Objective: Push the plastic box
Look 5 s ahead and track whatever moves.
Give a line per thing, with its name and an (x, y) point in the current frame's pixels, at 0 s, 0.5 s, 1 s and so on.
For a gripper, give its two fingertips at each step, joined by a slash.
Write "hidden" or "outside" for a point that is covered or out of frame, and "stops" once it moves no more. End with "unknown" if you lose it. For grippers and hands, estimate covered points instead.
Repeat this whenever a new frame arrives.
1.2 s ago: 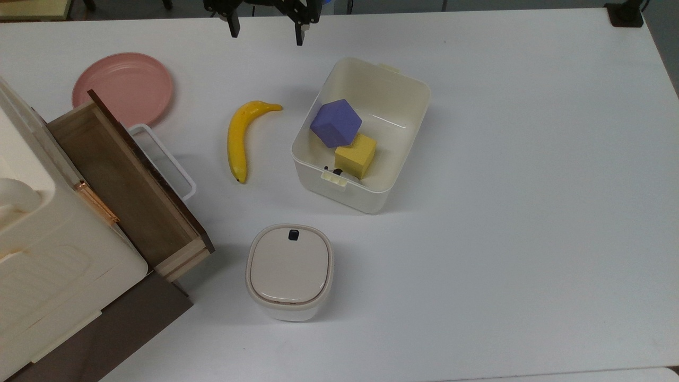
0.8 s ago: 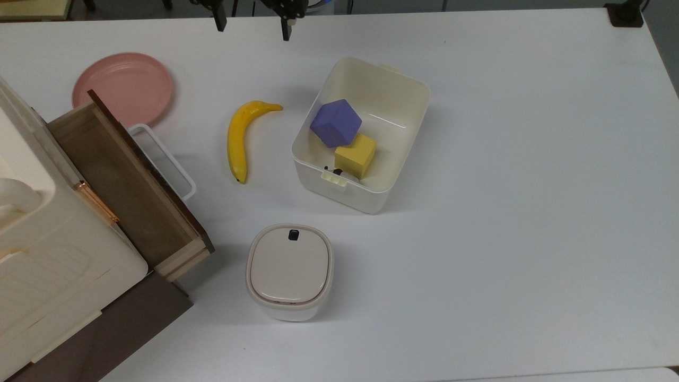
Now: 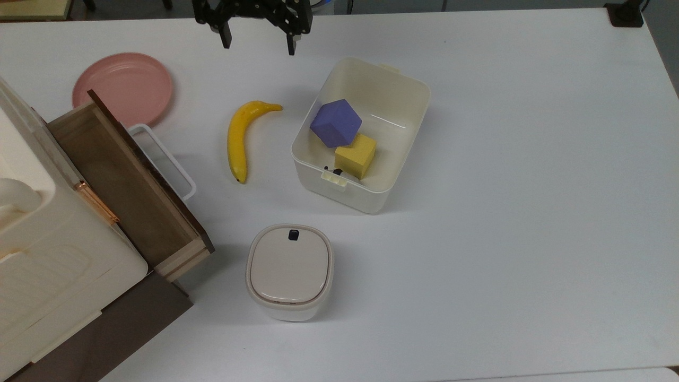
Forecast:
cream plastic box: (361, 135) (361, 135) (361, 135) (361, 135) (361, 135) (361, 135) (361, 135) (363, 137) (382, 147) (411, 161) (435, 172)
purple block: (336, 123) (336, 123) (336, 123) (336, 123) (336, 123) (336, 123) (336, 123) (339, 125) (357, 134) (386, 147) (408, 158)
yellow cube: (355, 155) (355, 155) (355, 155) (355, 155) (355, 155) (355, 155) (355, 155) (358, 157) (375, 166) (402, 180) (424, 190)
small black and white toy: (343, 178) (343, 178) (343, 178) (343, 178) (343, 178) (343, 178) (343, 178) (345, 180) (361, 189) (388, 203) (411, 214)
gripper: (231, 44)/(289, 50) (235, 56)/(290, 41) (239, 84)/(273, 52) (269, 104)/(293, 69) (274, 111)/(296, 74) (283, 119)/(304, 83) (284, 129)/(305, 94) (295, 131)/(317, 97) (314, 142)/(338, 110) (346, 153)/(368, 121) (371, 164)/(392, 133)

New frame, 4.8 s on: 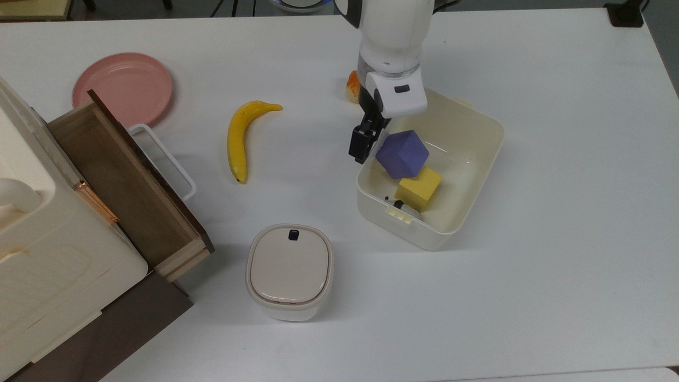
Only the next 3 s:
cream plastic box: (429, 169) (444, 176) stops
purple block: (402, 155) (416, 161) stops
yellow cube: (418, 188) (432, 194) stops
small black and white toy: (405, 211) (418, 217) stops
gripper: (362, 161)/(384, 130) (381, 167)/(402, 136) (370, 154)/(394, 124) (309, 70)/(349, 44) (278, 48)/(333, 47) (251, 33)/(307, 42) (250, 59)/(304, 68)

